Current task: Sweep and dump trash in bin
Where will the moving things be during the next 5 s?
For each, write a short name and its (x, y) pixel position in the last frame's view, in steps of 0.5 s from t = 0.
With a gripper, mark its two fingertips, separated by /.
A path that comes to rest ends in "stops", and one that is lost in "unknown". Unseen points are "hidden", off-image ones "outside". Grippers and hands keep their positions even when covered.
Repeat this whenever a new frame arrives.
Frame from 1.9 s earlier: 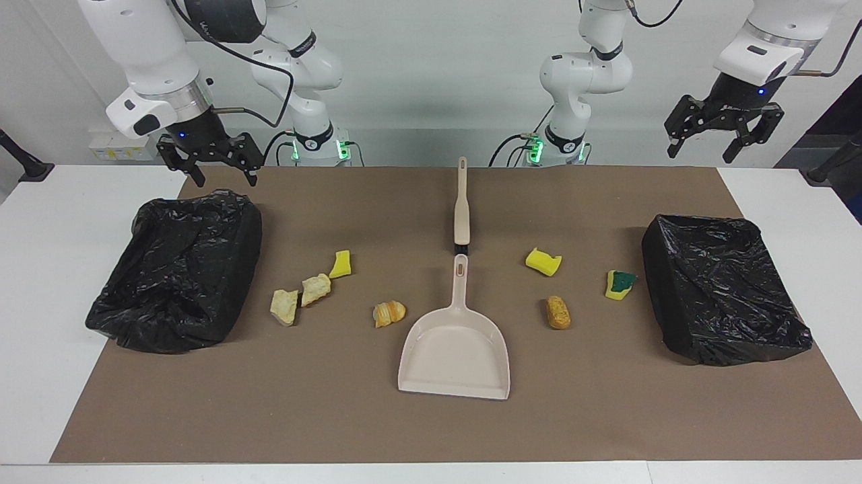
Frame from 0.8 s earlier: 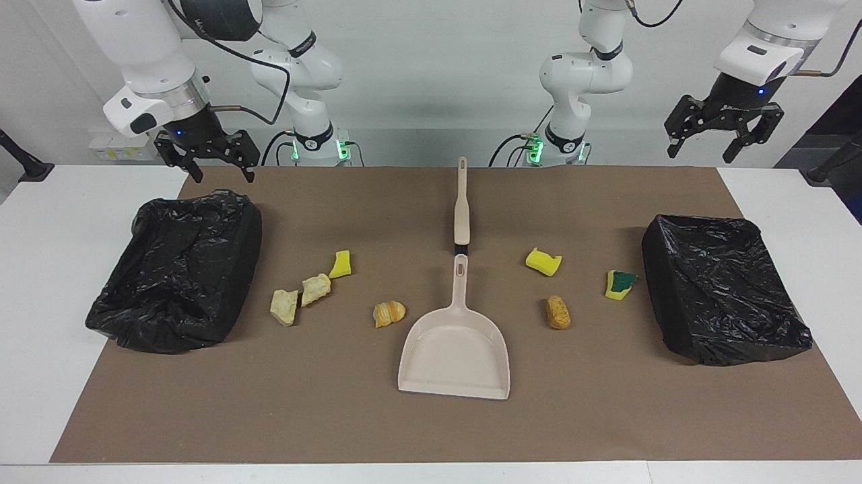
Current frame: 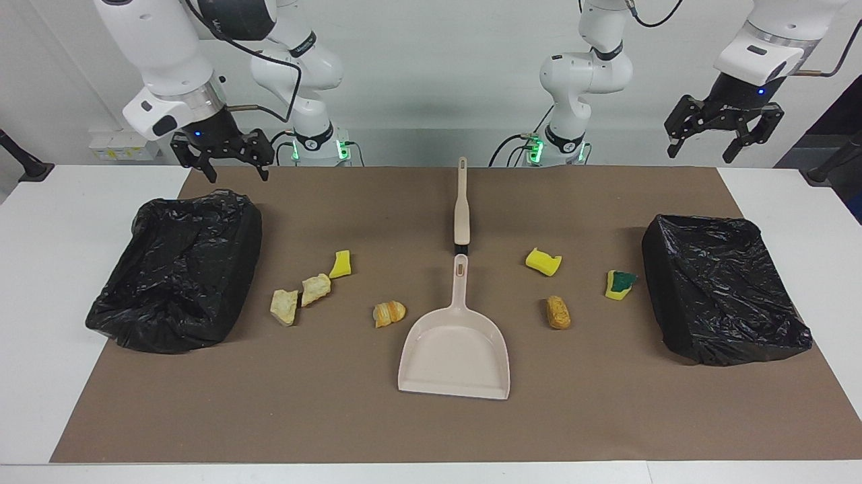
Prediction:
beige dustpan: (455, 344) (455, 344) (455, 344) (455, 344) (455, 344) (455, 344) (455, 344) (455, 344) (444, 342) (431, 339) (443, 304)
beige hand brush: (462, 208) (462, 208) (462, 208) (462, 208) (462, 208) (462, 208) hidden hidden hidden (579, 221) (621, 237)
robot's left gripper: (675, 155)/(727, 159) (664, 152)/(715, 157) (597, 142)/(646, 150) (506, 148)/(547, 153) (459, 155)/(495, 160) (441, 168)/(473, 172) (448, 178)/(470, 180) (464, 187)/(473, 187) (511, 183)/(521, 182) (575, 192)/(585, 188) (600, 210)/(609, 205)
robot's right gripper: (215, 180)/(263, 178) (248, 211)/(296, 207) (309, 249)/(353, 247) (354, 272)/(396, 271) (402, 275)/(442, 277) (434, 284)/(473, 287) (441, 288)/(468, 290) (444, 286)/(466, 288) (440, 283)/(453, 285) (406, 265)/(420, 263) (391, 260)/(402, 253)

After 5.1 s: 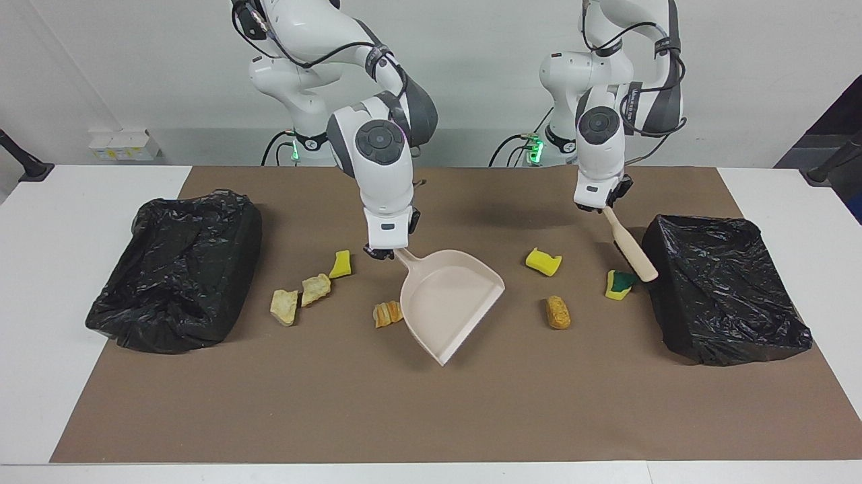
beige dustpan: (446, 297) (443, 262) stops
beige hand brush: (629, 241) (596, 250) (559, 248) (549, 250) (499, 247) (476, 243) (544, 272) (572, 287) (544, 276) (506, 257) (516, 247)
yellow sponge piece: (543, 262) (543, 262) (533, 258) (522, 259) (473, 252) (449, 249) stops
green and yellow sponge piece: (620, 284) (593, 284) (547, 280) (537, 282) (481, 276) (449, 272) (450, 276) (451, 277) (451, 277) (444, 275) (438, 275)
small brown bread roll: (558, 312) (558, 312) (558, 312) (558, 312) (558, 312) (558, 312) (558, 312) (555, 310) (520, 294) (479, 276) (464, 271)
robot's left gripper: (599, 211)/(608, 207) (577, 216)/(586, 213) (544, 212)/(553, 211) (531, 217)/(540, 216) (488, 215)/(497, 216) (474, 209)/(483, 211) (538, 232)/(549, 233) (589, 252)/(599, 254) (553, 239)/(562, 243) (497, 213)/(506, 216) (514, 213)/(524, 214)
robot's right gripper: (390, 258)/(400, 249) (387, 245)/(391, 234) (392, 256)/(394, 245) stops

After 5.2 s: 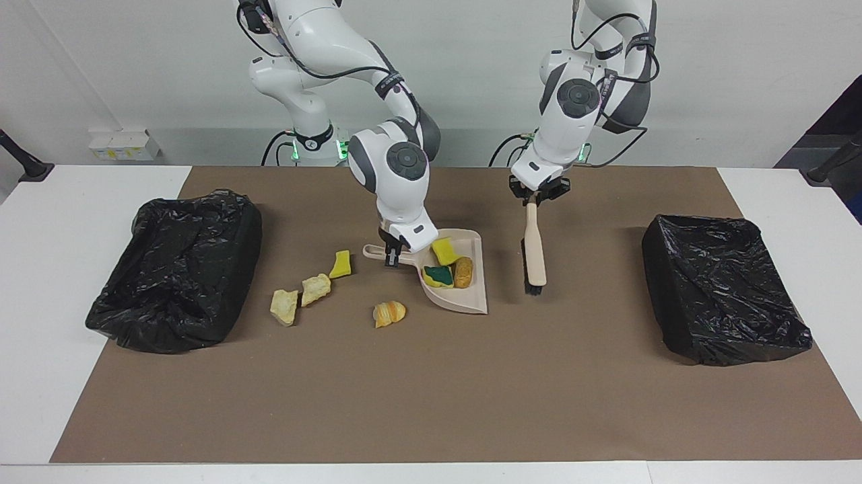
beige dustpan: (444, 268) (430, 258) (354, 253) (261, 249) (190, 241) (131, 231) (122, 216) (116, 202) (112, 191) (107, 181) (126, 184)
beige hand brush: (533, 245) (520, 226) (498, 209) (477, 196) (469, 191) stops
yellow sponge piece: (444, 251) (430, 241) (358, 233) (270, 228) (203, 221) (149, 213) (170, 211) (179, 217) (173, 226) (168, 229) hidden
green and yellow sponge piece: (438, 276) (421, 268) (345, 261) (250, 258) (180, 250) (126, 238) (132, 227) (134, 215) (136, 206) (158, 225) (172, 241)
small brown bread roll: (463, 272) (450, 262) (376, 257) (282, 254) (214, 248) (162, 239) (189, 242) (200, 243) stops
robot's left gripper: (525, 205)/(535, 206) (511, 192)/(520, 192) (472, 172)/(481, 172) (460, 165)/(468, 164) (461, 173)/(475, 172) (475, 182)/(511, 186) (560, 171)/(606, 180) (627, 136)/(680, 145) (645, 148)/(698, 157) (646, 145)/(700, 155) (645, 139)/(699, 148)
robot's right gripper: (391, 265)/(392, 254) (369, 257)/(371, 245) (302, 252)/(305, 239) (195, 248)/(201, 235) (98, 225)/(105, 212) (49, 212)/(57, 200) (51, 192)/(58, 179) (49, 165)/(57, 152) (36, 147)/(44, 135) (29, 130)/(37, 118) (44, 139)/(51, 127)

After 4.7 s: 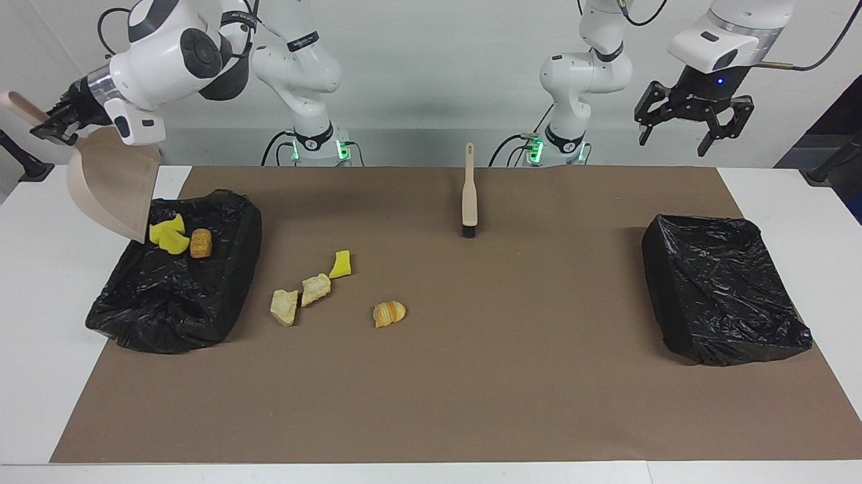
beige dustpan: (104, 176) (144, 190) (213, 208) (273, 225) (315, 257) (352, 282) (412, 299) (460, 321) (471, 331) stops
robot's left gripper: (646, 142)/(701, 152) (645, 138)/(699, 146) (647, 139)/(701, 145) (650, 140)/(703, 145) (650, 140)/(703, 145) (650, 140)/(703, 145) (650, 140)/(703, 145) (649, 140)/(702, 145) (649, 140)/(702, 145) (649, 141)/(703, 146) (617, 173)/(671, 182)
robot's right gripper: (36, 134)/(43, 121) (71, 152)/(78, 141) (139, 178)/(146, 167) (204, 195)/(213, 186) (259, 213)/(271, 206) (321, 227)/(334, 223) (390, 240)/(404, 238) (455, 262)/(468, 263) (464, 276)/(485, 277) (454, 260)/(493, 261) (440, 216)/(478, 216)

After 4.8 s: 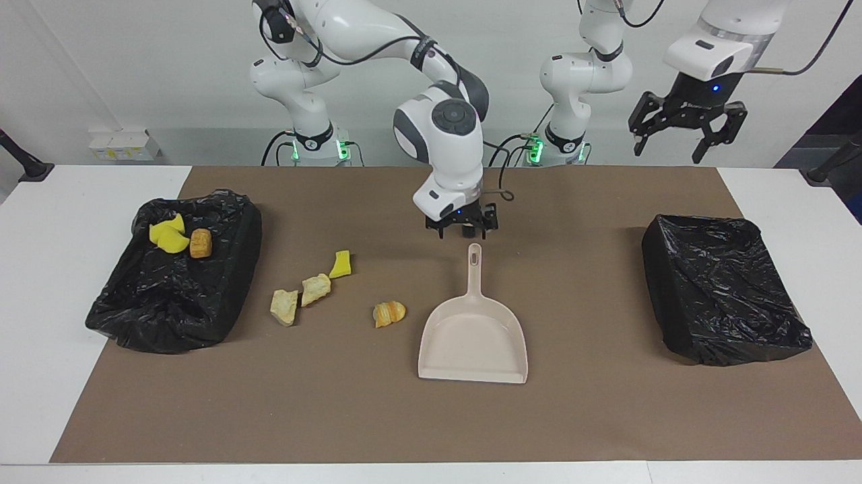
beige dustpan: (473, 333) (473, 333) (473, 333) (473, 333) (473, 333) (474, 336) (485, 329) (492, 318) (482, 301) (475, 291) (470, 285)
beige hand brush: (469, 192) (469, 192) (469, 192) (468, 192) (456, 192) (432, 193) (382, 206) (325, 223) (275, 250) (292, 275) (343, 280)
pale bread chunk: (284, 307) (284, 307) (284, 307) (284, 307) (284, 307) (284, 307) (284, 307) (284, 307) (286, 307) (301, 309) (357, 313)
pale bread chunk with golden crust: (315, 289) (315, 289) (315, 289) (315, 289) (315, 289) (315, 289) (315, 289) (315, 289) (316, 289) (324, 287) (368, 286)
robot's left gripper: (642, 152)/(696, 159) (561, 216)/(610, 226) (480, 266)/(522, 271) (461, 278)/(498, 282) (467, 282)/(490, 284) (471, 282)/(484, 283) (500, 281)/(513, 285) (527, 272)/(538, 280) (528, 268)/(535, 278) (524, 267)/(528, 278) (519, 264)/(522, 273)
robot's right gripper: (443, 238)/(482, 238) (443, 191)/(479, 192) (451, 173)/(483, 176) (456, 169)/(481, 171) (454, 168)/(463, 169) (438, 164)/(447, 166) (396, 164)/(405, 168) (341, 186)/(350, 191) (284, 217)/(294, 221) (297, 239)/(307, 242) (343, 245)/(353, 246)

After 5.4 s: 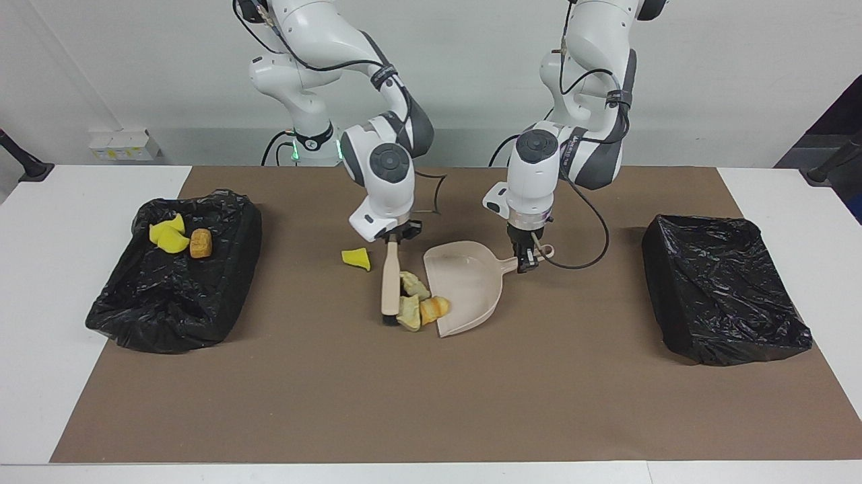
beige dustpan: (469, 282) (469, 282) (470, 277) (467, 270) (467, 269) (467, 269) (467, 269) (471, 269) (495, 271) (561, 262) (617, 247)
beige hand brush: (391, 277) (439, 261) (413, 256) (348, 254) (323, 235) (337, 242) (385, 244) (424, 246) (412, 242) (400, 232) (415, 225)
yellow sponge piece: (356, 258) (356, 258) (356, 258) (356, 258) (356, 258) (357, 258) (407, 258) (446, 257) (474, 259) (539, 250) (593, 235)
pale bread chunk: (408, 313) (460, 296) (453, 297) (451, 290) (450, 288) (450, 288) (450, 288) (456, 288) (481, 292) (549, 283) (609, 269)
pale bread chunk with golden crust: (414, 285) (458, 267) (457, 260) (457, 254) (455, 253) (455, 253) (455, 253) (463, 252) (491, 253) (557, 244) (610, 229)
striped croissant piece: (434, 309) (481, 295) (478, 291) (475, 284) (474, 282) (474, 282) (475, 282) (479, 282) (503, 283) (572, 274) (630, 259)
robot's left gripper: (518, 263)/(522, 272) (519, 263)/(522, 273) (519, 260)/(522, 270) (516, 256)/(519, 265) (516, 255)/(518, 265) (516, 255)/(518, 264) (516, 255)/(519, 264) (517, 255)/(519, 265) (539, 261)/(541, 271) (610, 253)/(614, 263) (722, 217)/(731, 227)
robot's right gripper: (388, 242)/(398, 242) (427, 228)/(436, 225) (404, 218)/(414, 216) (343, 213)/(354, 213) (329, 198)/(339, 200) (338, 207)/(347, 208) (374, 209)/(384, 209) (426, 213)/(436, 210) (402, 209)/(412, 207) (376, 197)/(387, 195) (410, 184)/(420, 182)

